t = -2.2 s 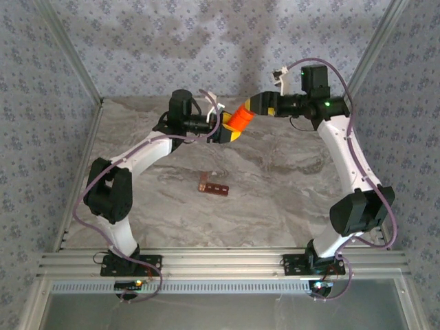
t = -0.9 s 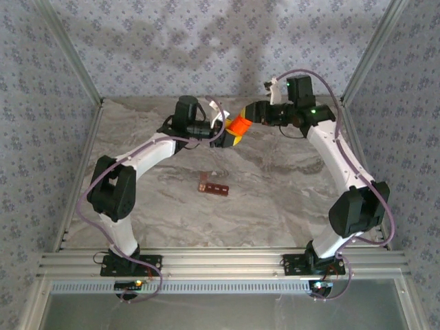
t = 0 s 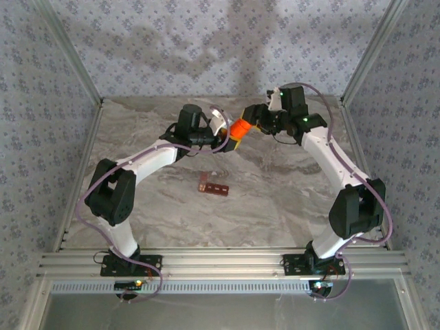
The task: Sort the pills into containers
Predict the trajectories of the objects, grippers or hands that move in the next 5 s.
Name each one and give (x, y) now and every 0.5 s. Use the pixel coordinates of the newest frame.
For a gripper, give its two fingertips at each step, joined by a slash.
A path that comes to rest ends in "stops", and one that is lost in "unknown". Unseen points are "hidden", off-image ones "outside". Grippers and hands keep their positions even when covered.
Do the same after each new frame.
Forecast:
robot's right gripper: (242, 117)/(249, 123) (245, 103)/(258, 112) (257, 106)/(266, 106) (243, 115)/(252, 113) (243, 119)/(248, 118) (243, 125)/(249, 128) (243, 124)/(249, 128) (253, 107)/(264, 117) (254, 112)/(264, 110) (244, 117)/(253, 114) (242, 121)/(247, 119)

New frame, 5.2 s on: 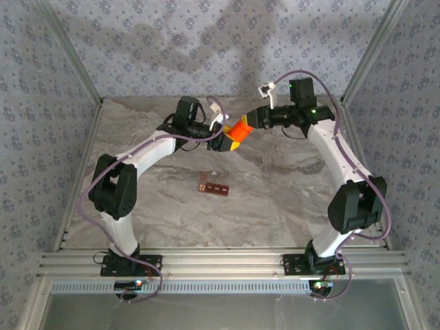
robot's right gripper: (241, 120)/(245, 119) (239, 121)/(245, 121) (250, 113)/(259, 113) (244, 118)/(253, 115) (244, 120)/(249, 118) (243, 122)/(248, 123) (242, 119)/(249, 122) (252, 108)/(263, 111) (248, 117)/(256, 114) (247, 120)/(254, 117) (247, 122)/(251, 121)

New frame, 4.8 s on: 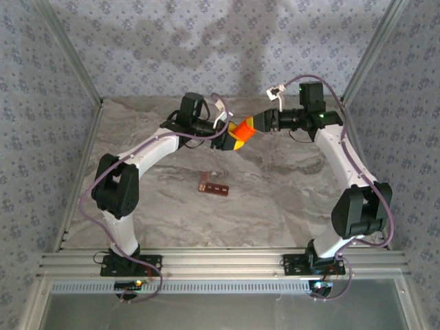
orange pill bottle: (244, 131) (243, 133) (243, 140) (244, 134) (241, 126) (242, 127) (242, 130) (241, 133) (242, 141) (243, 136) (244, 129)
robot's left gripper: (243, 136)/(243, 143) (242, 137)/(244, 144) (239, 143)/(243, 151) (239, 138)/(243, 147) (237, 131)/(239, 139) (240, 134)/(241, 140) (241, 135)/(242, 141) (241, 138)/(241, 143) (238, 144)/(242, 152) (237, 142)/(243, 150) (241, 131)/(244, 138)
robot's right gripper: (247, 122)/(252, 120) (247, 123)/(252, 123) (245, 128)/(251, 132) (245, 122)/(253, 129) (258, 109)/(267, 112) (250, 114)/(258, 111) (245, 120)/(251, 118) (245, 123)/(249, 122) (243, 129)/(249, 133) (243, 126)/(250, 132) (254, 111)/(263, 115)

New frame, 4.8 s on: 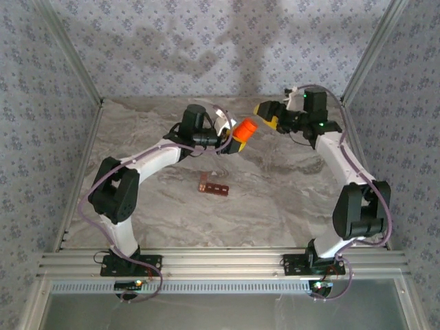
orange pill bottle: (244, 131) (244, 128) (244, 128) (242, 129) (241, 133) (254, 146) (263, 155) (267, 158) stops
robot's left gripper: (241, 135)/(245, 143) (244, 131)/(245, 138) (245, 132)/(246, 139) (244, 132)/(245, 139) (241, 135)/(244, 142) (225, 135)/(236, 150) (195, 131)/(214, 144) (177, 131)/(200, 141) (170, 130)/(194, 137) (180, 138)/(185, 138) (193, 149)/(193, 149)
robot's right gripper: (254, 112)/(263, 120) (248, 114)/(256, 114) (245, 118)/(251, 117) (243, 118)/(248, 118) (243, 121)/(249, 122) (251, 132)/(260, 134) (268, 143)/(278, 143) (262, 147)/(277, 147) (262, 127)/(282, 127) (221, 159)/(237, 154) (221, 186)/(237, 180)

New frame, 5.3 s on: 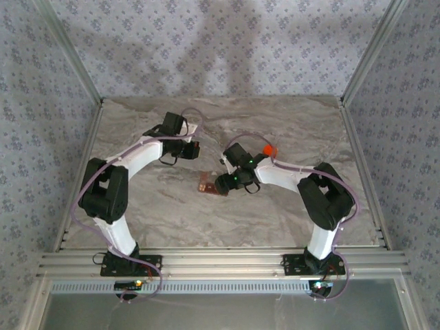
robot's left gripper: (198, 153)/(198, 153) (204, 159)/(204, 159) (206, 166)/(206, 166) (205, 172)/(205, 172) (205, 178)/(205, 178) (202, 185)/(202, 185) (201, 187)/(201, 187) (201, 187)/(201, 187) (200, 187)/(201, 187) (184, 147)/(205, 153) (142, 127)/(168, 131)
robot's right gripper: (220, 188)/(236, 182) (219, 190)/(234, 184) (218, 189)/(233, 184) (218, 189)/(232, 184) (218, 189)/(232, 184) (218, 188)/(231, 184) (217, 188)/(231, 184) (217, 188)/(231, 184) (217, 188)/(231, 184) (213, 162)/(230, 159) (274, 113)/(298, 118)

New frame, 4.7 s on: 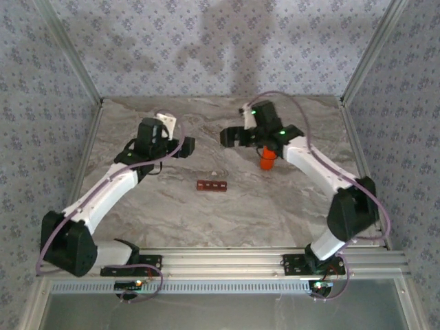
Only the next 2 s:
robot's left gripper: (168, 135)/(191, 140) (132, 137)/(157, 140) (130, 162)/(154, 163) (129, 156)/(151, 156) (128, 157)/(151, 156)
robot's right gripper: (222, 138)/(242, 137) (301, 126)/(325, 135) (316, 157)/(340, 167) (297, 159)/(320, 162) (294, 156)/(318, 158)

